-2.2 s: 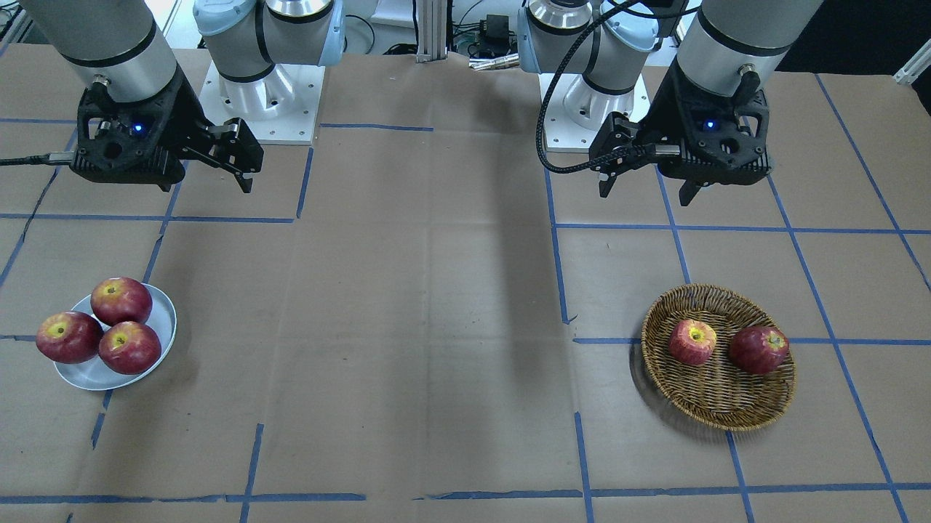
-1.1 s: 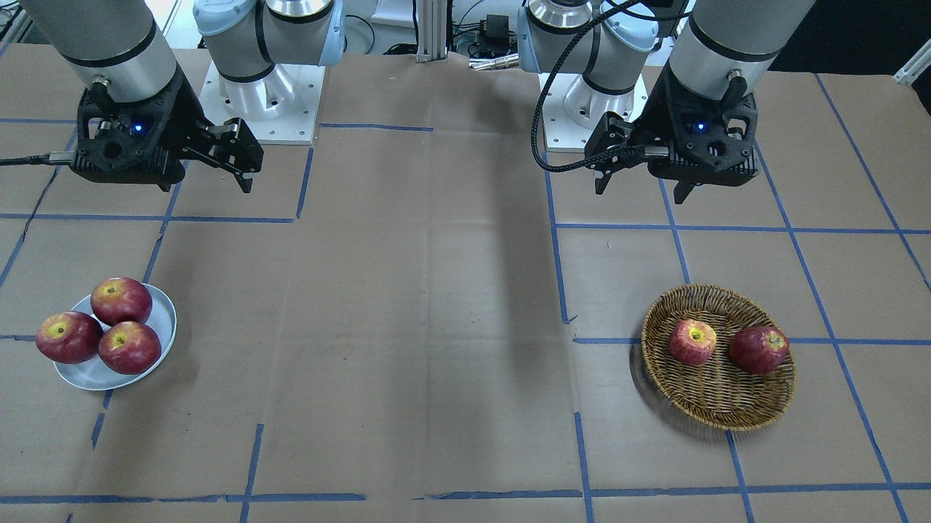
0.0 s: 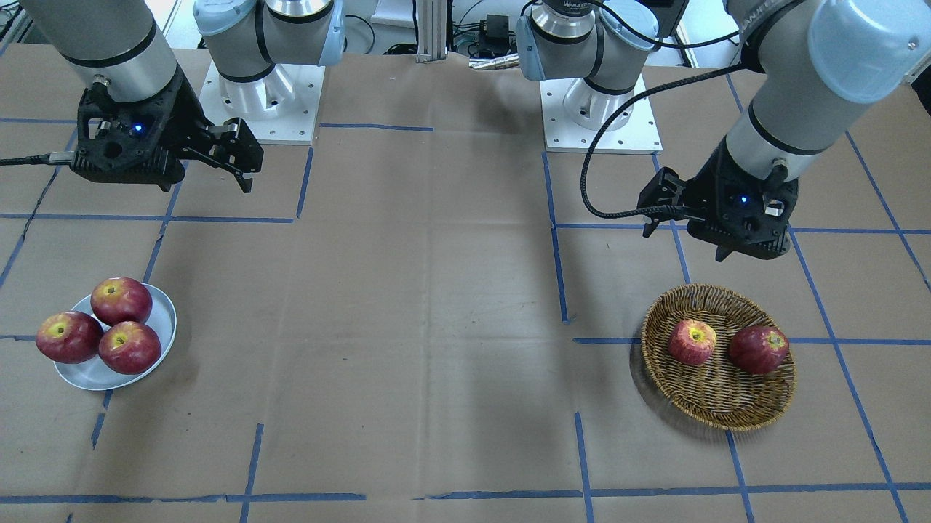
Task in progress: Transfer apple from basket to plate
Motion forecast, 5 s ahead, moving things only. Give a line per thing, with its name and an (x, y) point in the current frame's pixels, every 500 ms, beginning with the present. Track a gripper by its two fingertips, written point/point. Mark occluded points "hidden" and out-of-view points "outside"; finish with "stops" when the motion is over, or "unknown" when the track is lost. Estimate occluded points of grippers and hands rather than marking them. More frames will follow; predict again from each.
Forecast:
red-yellow apple: (692, 343) (692, 343) (692, 343) (692, 343) (692, 343) (692, 343) (657, 339) (584, 330) (525, 333) (469, 338) (417, 343)
robot's left gripper: (713, 256)/(647, 234) (758, 319)/(697, 296) (742, 343)/(689, 315) (723, 344)/(674, 317) (717, 349)/(670, 322) (710, 356)/(674, 335) (709, 351)/(679, 337) (618, 334)/(585, 325) (483, 337)/(451, 331) (435, 343)/(405, 337) (436, 344)/(406, 337)

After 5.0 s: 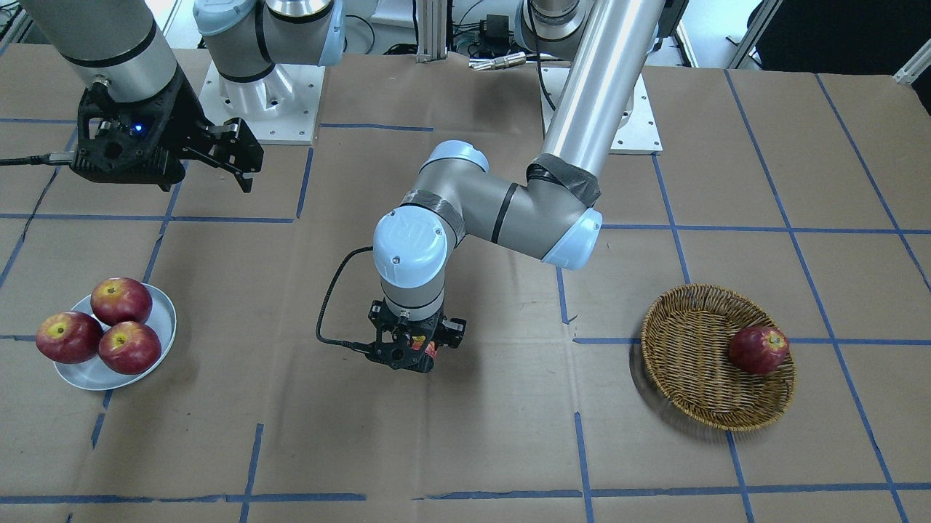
red-yellow apple: (417, 343) (417, 343) (417, 343) (417, 343) (417, 343) (417, 343) (417, 343) (417, 345) (416, 347) (415, 348) (311, 336)
robot's left gripper: (436, 344)/(406, 337) (439, 345)/(408, 337) (448, 342)/(400, 331) (508, 305)/(445, 294) (612, 209)/(540, 199) (625, 208)/(555, 192) (637, 207)/(568, 193) stops
robot's right gripper: (247, 187)/(174, 186) (247, 190)/(174, 188) (242, 199)/(168, 198) (240, 199)/(165, 196) (284, 226)/(210, 223) (396, 294)/(331, 291) (444, 336)/(385, 333) (445, 352)/(391, 349) (442, 350)/(393, 347) (429, 355)/(397, 353) (366, 344)/(330, 342)

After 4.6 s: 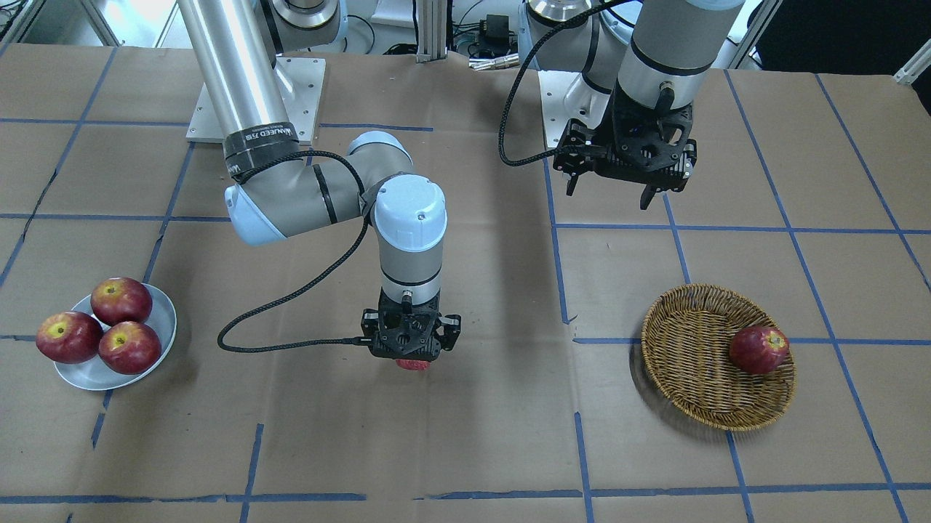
red-yellow apple: (415, 349) (299, 335) (175, 321) (70, 311) (74, 311) (81, 311) stops
robot's right gripper: (428, 355)/(395, 352) (352, 343)/(316, 340) (189, 326)/(147, 329) (94, 313)/(52, 322) (97, 315)/(58, 324) (104, 317)/(67, 326) (107, 314)/(58, 325) (93, 313)/(20, 327) (130, 280)/(52, 290) (233, 215)/(160, 214) (265, 199)/(193, 196)

